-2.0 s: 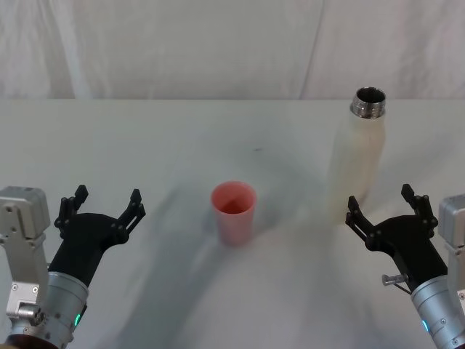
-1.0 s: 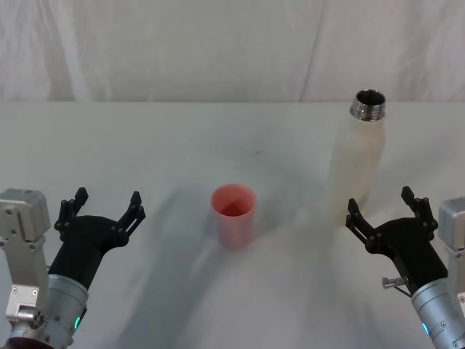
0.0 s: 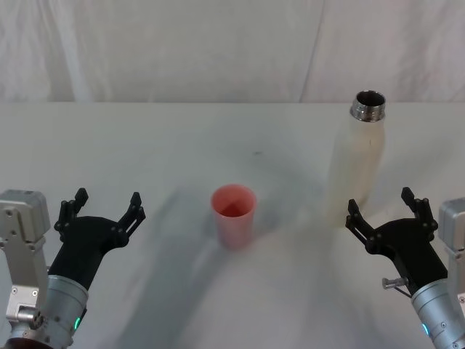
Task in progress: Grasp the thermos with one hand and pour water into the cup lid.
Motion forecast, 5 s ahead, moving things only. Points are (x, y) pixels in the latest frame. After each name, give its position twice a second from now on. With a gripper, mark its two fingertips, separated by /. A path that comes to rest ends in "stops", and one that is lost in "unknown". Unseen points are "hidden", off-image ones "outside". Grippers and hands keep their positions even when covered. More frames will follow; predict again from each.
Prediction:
cream thermos bottle: (356, 158) (356, 158) (356, 158) (356, 158) (356, 157) (353, 157) (351, 156) (351, 155) (351, 154) (352, 150) (355, 135)
robot's right gripper: (350, 196)/(402, 185) (350, 196)/(402, 185) (346, 192)/(396, 184) (337, 180)/(386, 172) (330, 171)/(377, 165) (325, 167)/(372, 161) (324, 162)/(371, 156) (322, 158)/(368, 151) (321, 158)/(367, 152) (322, 158)/(366, 152) (328, 146)/(374, 137)

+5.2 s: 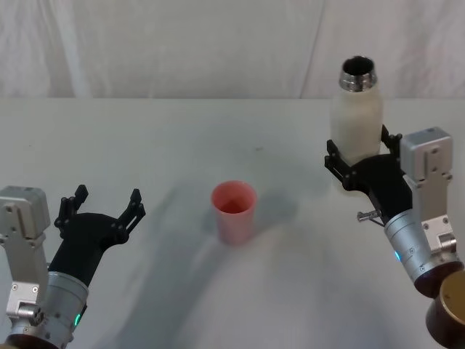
cream thermos bottle: (357, 129) (330, 132) (311, 144) (301, 163) (300, 169) (302, 169) (305, 165) (308, 160) (309, 158) stops
robot's right gripper: (328, 139)/(376, 126) (302, 146)/(346, 113) (289, 163)/(325, 126) (282, 181)/(310, 144) (284, 186)/(307, 150) (286, 187)/(305, 150) (290, 184)/(307, 148) (293, 181)/(308, 145) (295, 177)/(309, 142) stops

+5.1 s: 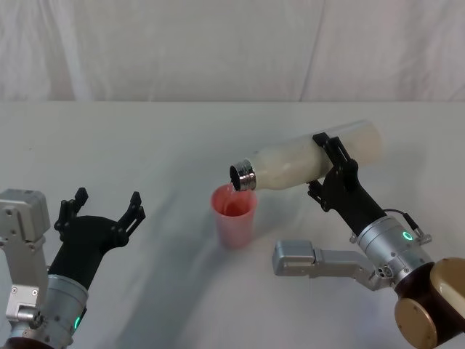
cream thermos bottle: (310, 156) (310, 156) (310, 156) (311, 153) (312, 150) (313, 147) (313, 146) (311, 147) (310, 148) (306, 145) (303, 142)
robot's right gripper: (295, 174)/(308, 139) (295, 174)/(308, 139) (296, 175)/(309, 140) (298, 174)/(310, 139) (298, 171)/(311, 136) (299, 169)/(312, 133) (298, 168)/(311, 132) (297, 168)/(310, 133) (296, 168)/(309, 132) (291, 164)/(308, 128) (284, 161)/(310, 123)

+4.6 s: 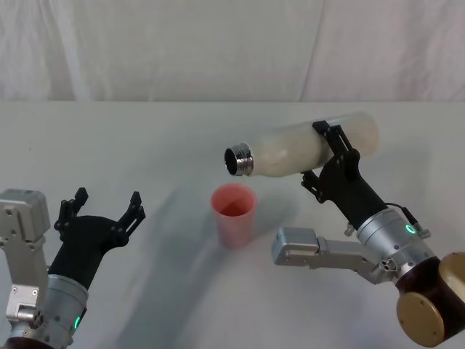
cream thermos bottle: (305, 145) (302, 141) (321, 126) (344, 123) (361, 132) (368, 141) (373, 148) stops
robot's right gripper: (289, 164)/(307, 127) (285, 158)/(313, 120) (296, 139)/(337, 106) (315, 133)/(362, 111) (333, 142)/(379, 130) (342, 150)/(387, 142) (346, 152)/(390, 145) (348, 154)/(392, 148) stops

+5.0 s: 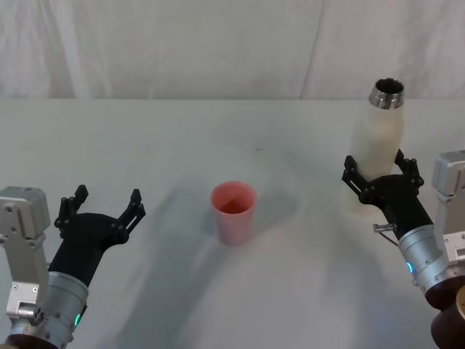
robot's right gripper: (347, 155)/(392, 149) (348, 159)/(393, 153) (353, 166)/(399, 160) (354, 172)/(401, 166) (353, 189)/(400, 180) (336, 208)/(383, 196) (334, 212)/(380, 200) stops

